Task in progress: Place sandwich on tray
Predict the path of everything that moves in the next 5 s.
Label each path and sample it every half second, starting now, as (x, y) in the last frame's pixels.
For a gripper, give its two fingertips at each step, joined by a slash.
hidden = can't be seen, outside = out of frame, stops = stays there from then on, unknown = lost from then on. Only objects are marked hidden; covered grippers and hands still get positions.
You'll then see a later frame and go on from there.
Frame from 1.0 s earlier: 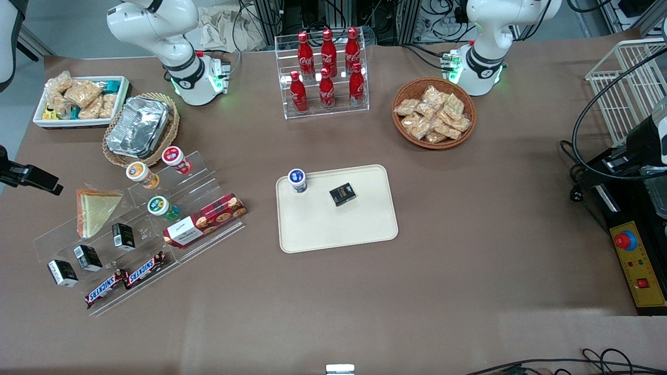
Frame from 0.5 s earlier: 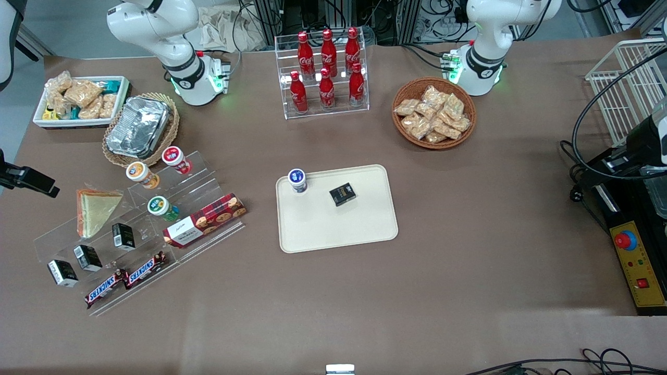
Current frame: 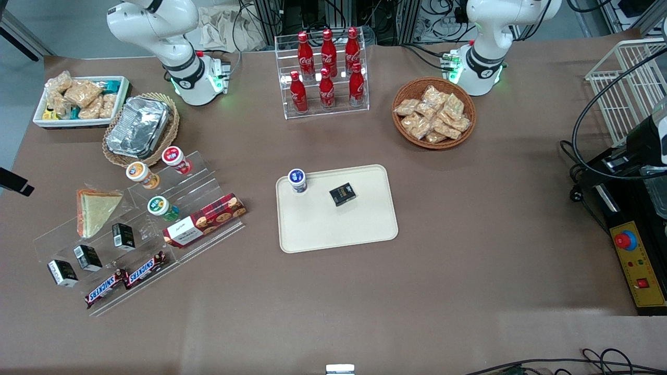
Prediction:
wrapped triangular sandwich: (96, 210) (96, 210) (96, 210) (96, 210) (96, 210) (96, 210) (89, 213) (80, 212) (104, 206) (154, 205) (220, 205)
gripper: outside/(29, 192) outside/(22, 196) (31, 200)/(57, 214) (58, 204)/(81, 218) (72, 201)/(95, 215) (87, 204)/(105, 213) (95, 210)/(103, 214) (73, 208)/(79, 210) (99, 200)/(106, 201) (152, 194)/(160, 193) (216, 188)/(223, 186)

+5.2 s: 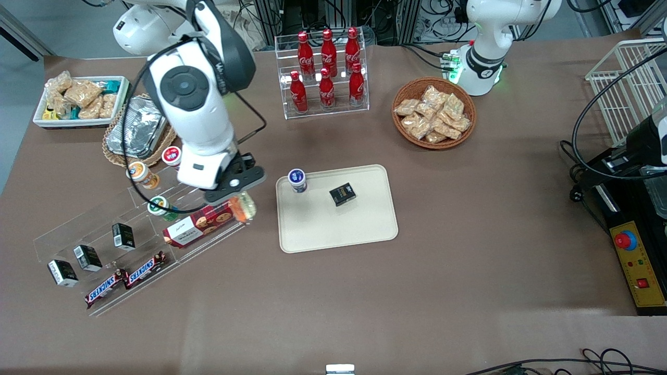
wrapped triangular sandwich: (242, 205) (274, 206) (304, 213) (317, 215) (330, 216) (339, 217) (337, 221) stops
gripper: (231, 189)/(237, 186) (257, 192)/(262, 187) (287, 208)/(290, 202) (309, 220)/(311, 214) (329, 225)/(330, 220) (333, 222)/(333, 217) (333, 225)/(333, 220) (336, 234)/(337, 214) (312, 234)/(321, 207) (172, 255)/(203, 229) (79, 239)/(118, 218)

